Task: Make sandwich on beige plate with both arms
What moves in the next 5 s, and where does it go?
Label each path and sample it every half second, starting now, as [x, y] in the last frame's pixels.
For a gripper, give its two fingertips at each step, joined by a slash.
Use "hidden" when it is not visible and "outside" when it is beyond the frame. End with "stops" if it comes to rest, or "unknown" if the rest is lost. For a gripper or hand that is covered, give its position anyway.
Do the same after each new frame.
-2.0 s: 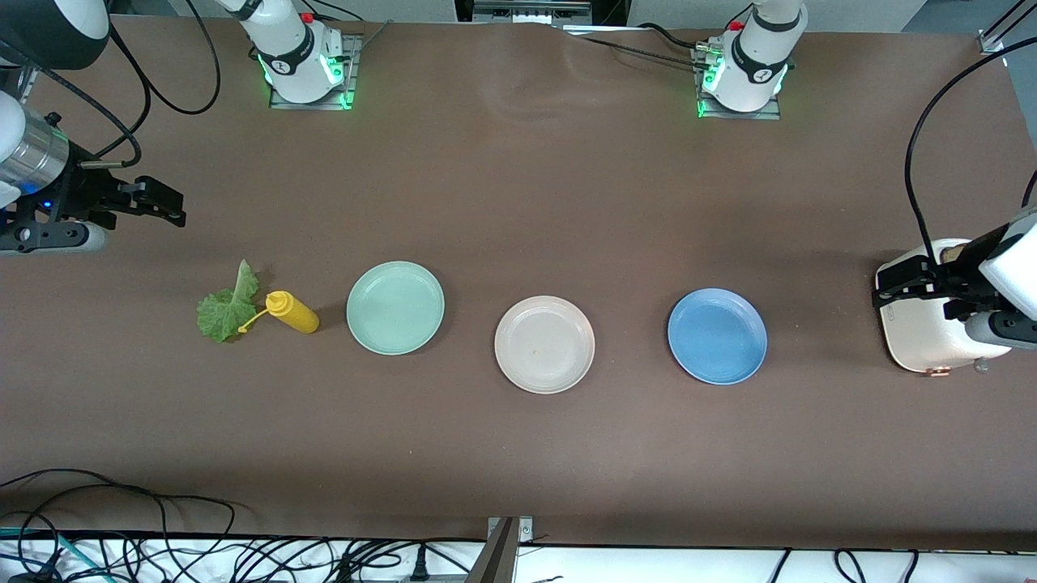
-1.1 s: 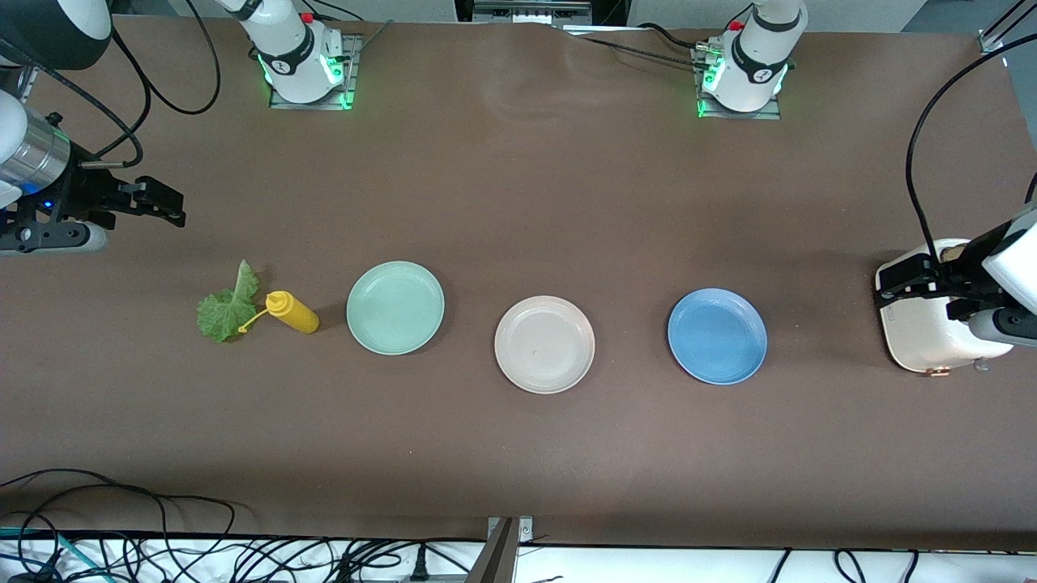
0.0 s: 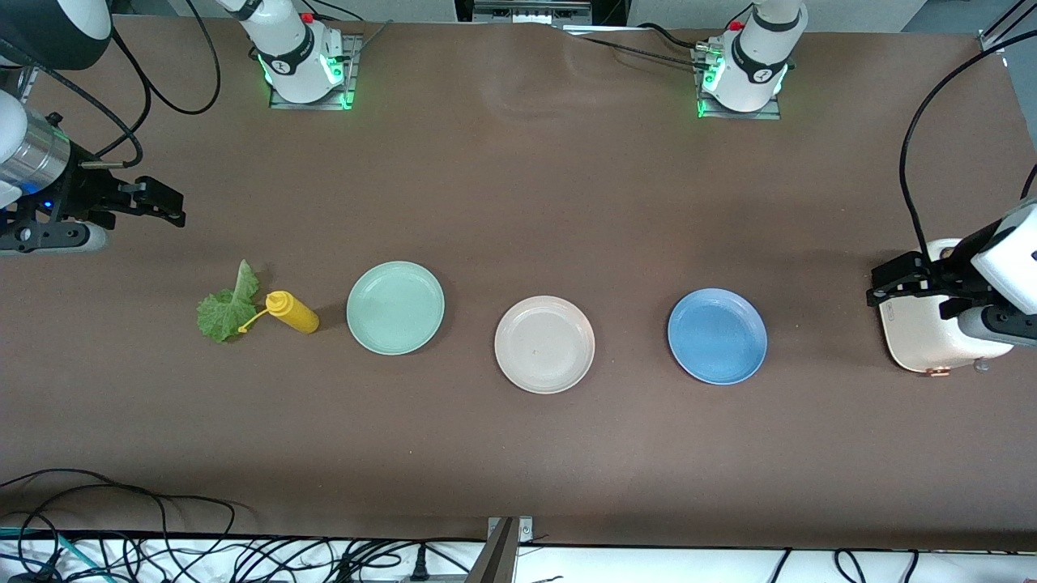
robot's left gripper: [871, 299]/[939, 311] [871, 299]/[939, 311] [884, 299]/[953, 309] [890, 297]/[959, 305] [903, 295]/[970, 301] [901, 295]/[969, 301] [908, 295]/[976, 300] [943, 293]/[1012, 297] [1004, 285]/outside [974, 296]/[1032, 298] [952, 284]/[1004, 285]

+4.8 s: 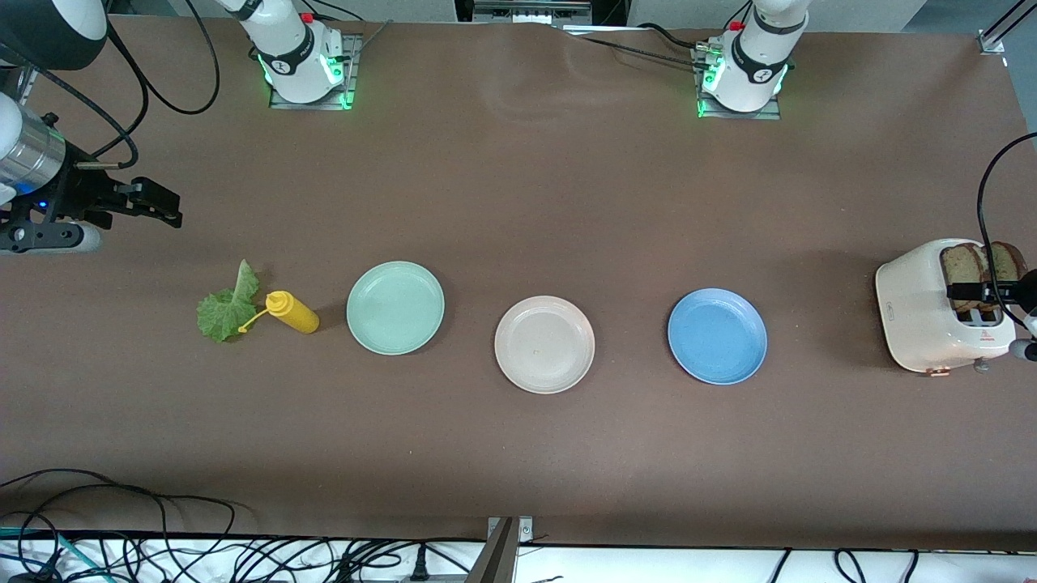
bread slice: [962, 277] [965, 278] [968, 278] [974, 286] [957, 300] [776, 314] [626, 342] [552, 348] [530, 339] [529, 345] [534, 348]
robot's left gripper: [953, 291]/[1006, 292] [952, 275]/[995, 275] [969, 272]/[976, 272] [1001, 272]/[1008, 273] [990, 278]/[996, 279] [800, 285]/[804, 284] [626, 331]/[630, 330] [559, 339]/[562, 338] [538, 326]/[541, 325] [534, 333]/[538, 332] [530, 338]/[549, 330]

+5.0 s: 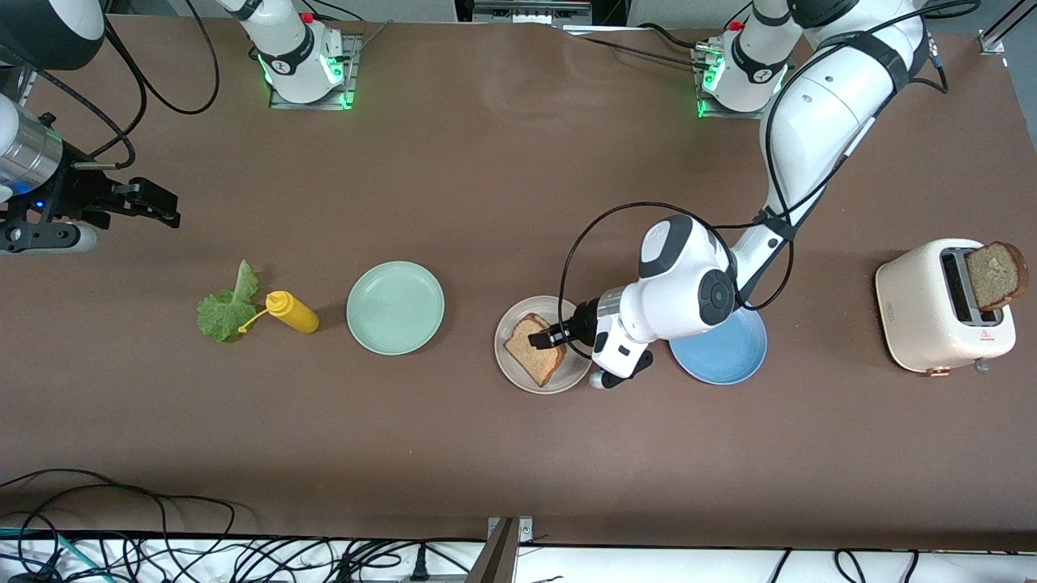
robot's left gripper: [530, 338]/[551, 330] [551, 332]/[590, 323] [605, 335]/[647, 330] [721, 330]/[774, 323] [800, 331]/[863, 326] [829, 313]/[895, 306] [836, 310]/[901, 302] [861, 300]/[925, 290] [848, 269]/[909, 262] [845, 272]/[905, 265] [844, 271]/[906, 270]
robot's right gripper: [109, 223]/[173, 222] [109, 223]/[173, 222] [109, 223]/[173, 222] [108, 223]/[173, 222] [108, 223]/[172, 222] [107, 223]/[171, 222] [109, 232]/[171, 232] [96, 264]/[150, 269] [110, 291]/[160, 296] [146, 303]/[191, 308] [173, 305]/[217, 305]

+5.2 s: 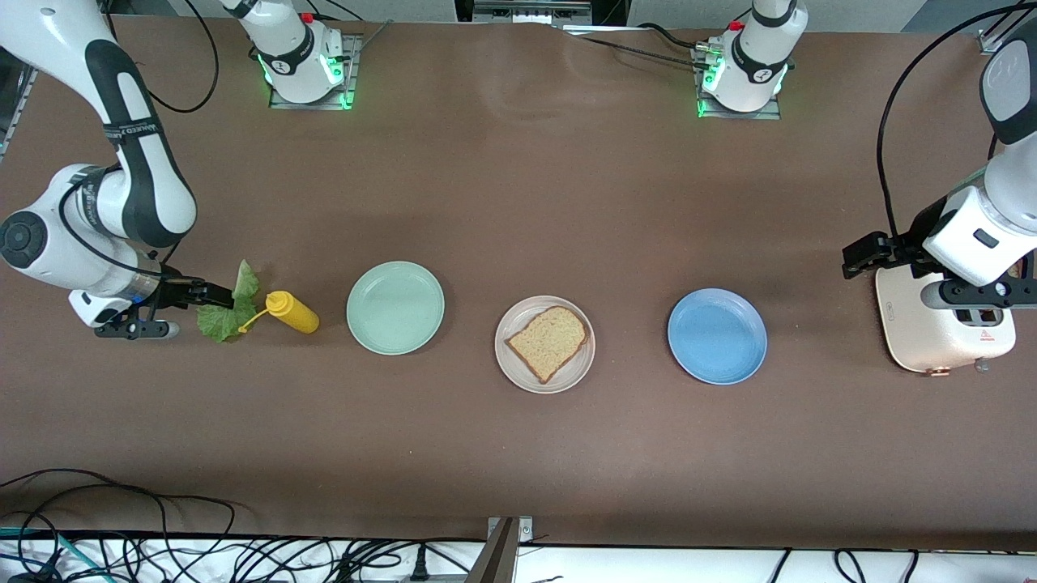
green lettuce leaf: [227, 308] [228, 308] [232, 308] [235, 307] [238, 306] [241, 306] [243, 305] [247, 303] [249, 303] [241, 298] [215, 269]
robot's right gripper: [185, 305]/[227, 305] [196, 309]/[237, 306] [212, 308]/[246, 305] [226, 308]/[229, 307] [212, 299]/[212, 298] [218, 313]/[240, 309] [211, 318]/[252, 311] [223, 319]/[252, 313] [237, 317]/[241, 316] [227, 313]/[230, 312] [203, 280]/[206, 279]

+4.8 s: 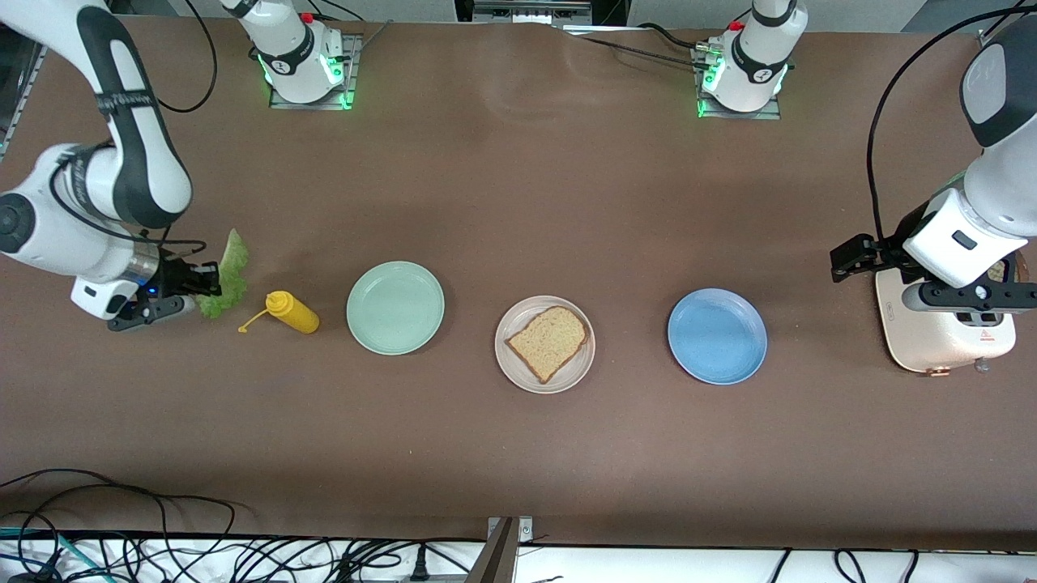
green lettuce leaf: [224, 279] [204, 253] [285, 273] [416, 304] [510, 326] [545, 330] [545, 330] [544, 330] [549, 336] [543, 347] [536, 356]
robot's right gripper: [213, 292]/[216, 291] [189, 269]/[192, 268] [272, 293]/[275, 292] [401, 323]/[404, 323] [497, 337]/[499, 338] [534, 340]/[537, 341] [527, 335]/[529, 336] [528, 337]/[530, 338] [532, 343]/[534, 345] [528, 348]/[532, 350] [516, 340]/[544, 353]

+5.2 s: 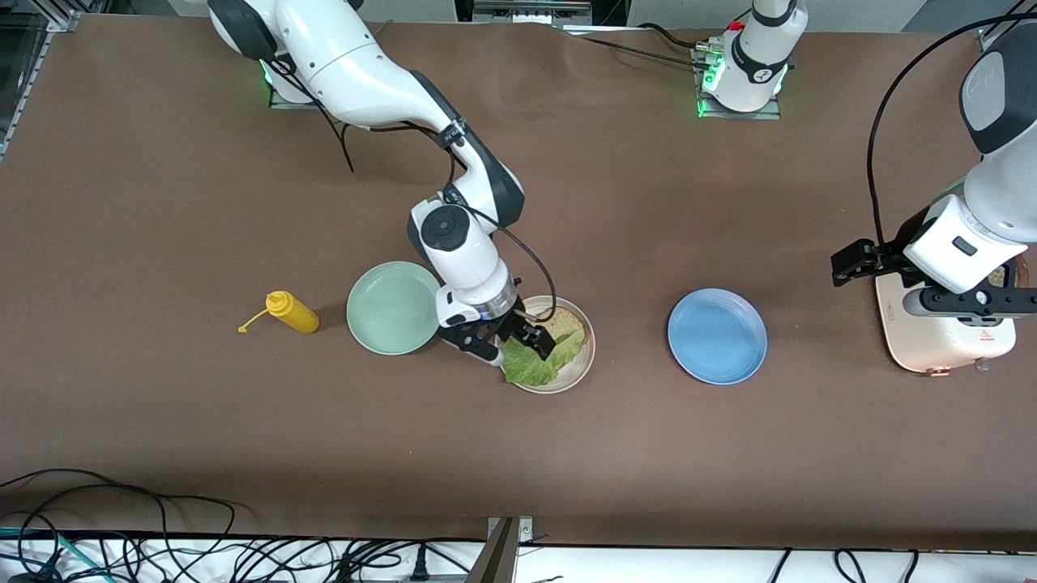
yellow mustard bottle: [290, 311] [290, 311] [290, 311] [290, 311] [290, 311] [290, 311] [290, 311] [292, 315] [294, 320] [303, 324] [324, 324]
robot's left gripper: [837, 279]/[901, 281] [837, 279]/[901, 281] [838, 280]/[902, 281] [839, 283]/[902, 284] [859, 296]/[921, 294] [945, 292]/[1010, 288] [999, 278]/outside [992, 279]/outside [977, 289]/[1016, 287] [993, 288]/[1001, 288] [1023, 290]/[1029, 290]
robot's right gripper: [506, 340]/[543, 356] [434, 327]/[477, 335] [339, 286]/[385, 268] [246, 287]/[282, 249] [199, 296]/[216, 248] [212, 312]/[218, 266] [253, 328]/[254, 283] [286, 330]/[285, 288] [304, 336]/[304, 299] [314, 341]/[315, 323] [331, 322]/[335, 306]

